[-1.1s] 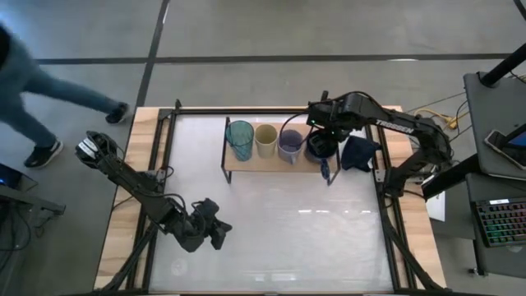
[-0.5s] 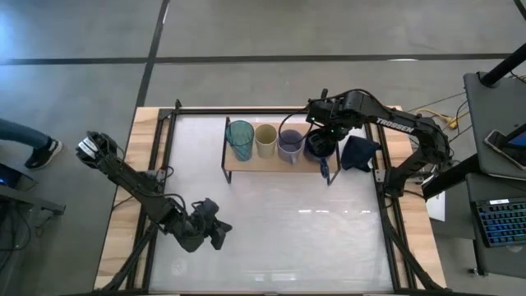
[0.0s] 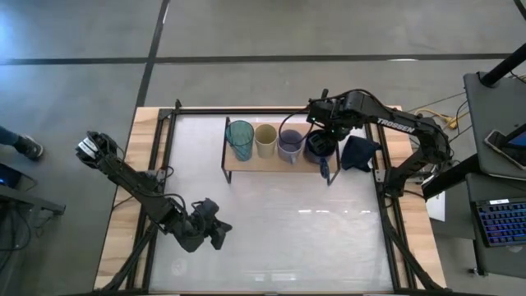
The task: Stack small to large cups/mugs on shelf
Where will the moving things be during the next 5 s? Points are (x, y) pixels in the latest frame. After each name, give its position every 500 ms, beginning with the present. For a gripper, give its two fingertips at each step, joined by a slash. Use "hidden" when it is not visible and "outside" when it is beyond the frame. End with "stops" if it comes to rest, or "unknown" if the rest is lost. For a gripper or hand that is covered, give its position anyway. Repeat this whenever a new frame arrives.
robot's left gripper: (232, 227)/(232, 227) (232, 227)/(232, 227) (235, 224)/(235, 224) (201, 221)/(201, 221) (186, 203)/(186, 203) (174, 202)/(174, 202) (185, 208)/(185, 208) (197, 204)/(197, 204) stops
robot's right gripper: (328, 140)/(331, 138) (330, 139)/(335, 135) (342, 115)/(347, 112) (347, 138)/(348, 131) (350, 163)/(348, 158) (357, 157)/(356, 153) (365, 174)/(363, 169) (352, 192)/(350, 187) (342, 203)/(340, 199) stops

